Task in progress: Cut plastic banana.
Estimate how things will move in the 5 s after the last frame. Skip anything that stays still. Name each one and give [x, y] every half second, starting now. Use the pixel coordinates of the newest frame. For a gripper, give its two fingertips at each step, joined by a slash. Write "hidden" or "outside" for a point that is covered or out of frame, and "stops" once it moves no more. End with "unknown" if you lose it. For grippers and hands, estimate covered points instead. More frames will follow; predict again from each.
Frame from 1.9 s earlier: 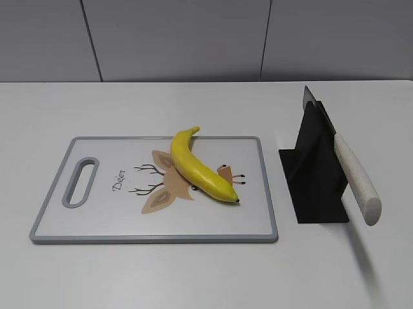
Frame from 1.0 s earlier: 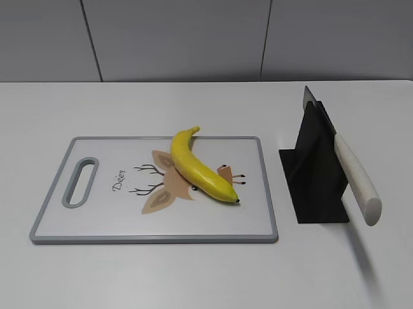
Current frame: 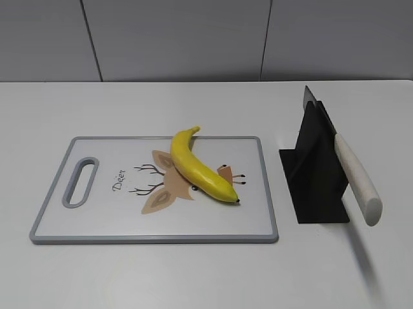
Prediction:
knife with white handle: [340, 149] [340, 149] [340, 149] [340, 149] [340, 149] [341, 149] [344, 125] [324, 90] [287, 59] [249, 90] [228, 104]
robot's left gripper: outside outside outside outside outside outside outside outside outside outside [85, 55]/[93, 91]
robot's right gripper: outside outside [360, 167]/[404, 162] [339, 186]/[383, 182] [336, 201]/[378, 196] [341, 205]/[362, 203] [352, 175]/[368, 174] [350, 97]/[364, 94] [331, 78]/[338, 69] [306, 107]/[306, 98] [275, 118]/[274, 108]

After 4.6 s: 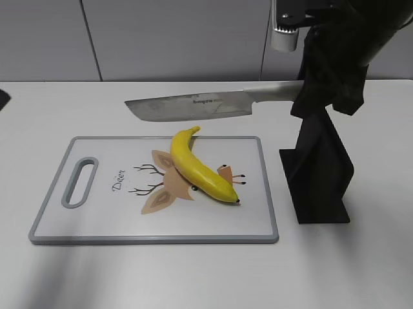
knife with white handle: [240, 102] [224, 105] [210, 105] [212, 104] [216, 114] [215, 130] [215, 142] [216, 135] [218, 114] [221, 100] [230, 95]
robot's left gripper: outside [114, 63]/[119, 97] [141, 94]/[140, 125] [144, 105]/[144, 115] [143, 113]/[143, 114] [145, 119]/[145, 119] [155, 150]/[155, 150] [154, 148]/[154, 148] [147, 117]/[147, 117] [149, 89]/[152, 119] [120, 23]/[138, 55]
robot's right gripper: [297, 113]/[296, 103] [272, 119]/[271, 109] [256, 109]/[255, 101] [265, 113]/[264, 105] [264, 112]/[263, 103] [259, 126]/[258, 118] [260, 162]/[259, 154] [261, 156]/[260, 148] [266, 127]/[265, 118] [266, 108]/[265, 99] [273, 115]/[273, 108]

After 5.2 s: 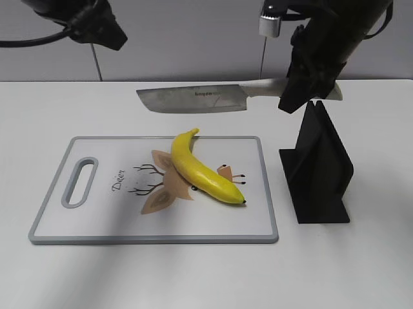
knife with white handle: [236, 95] [290, 67] [339, 27] [346, 58] [353, 89] [356, 100] [346, 118] [340, 120] [339, 120] [349, 115] [343, 127]
robot's left gripper: [98, 19]/[122, 47] [21, 61]/[55, 77] outside/[3, 91] outside outside outside stops
robot's right gripper: [283, 108]/[284, 101] [315, 88]/[323, 83] [360, 49]/[374, 45] [379, 87]/[394, 85] [360, 120]/[376, 118] [356, 135]/[372, 135] [346, 149]/[361, 149] [340, 158]/[354, 157] [339, 157]/[354, 158] [348, 146]/[363, 147] [342, 158]/[357, 158]

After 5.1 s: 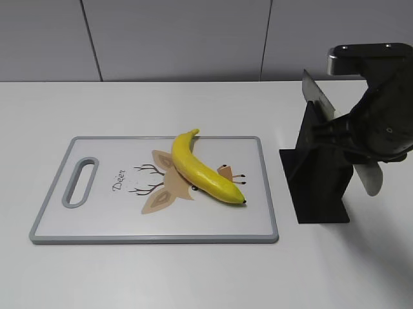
knife with white handle: [341, 130] [338, 138] stops
robot's right gripper: [341, 161]/[356, 161] [340, 167]/[355, 167] [318, 180]/[365, 179] [348, 144]/[398, 133] outside outside stops

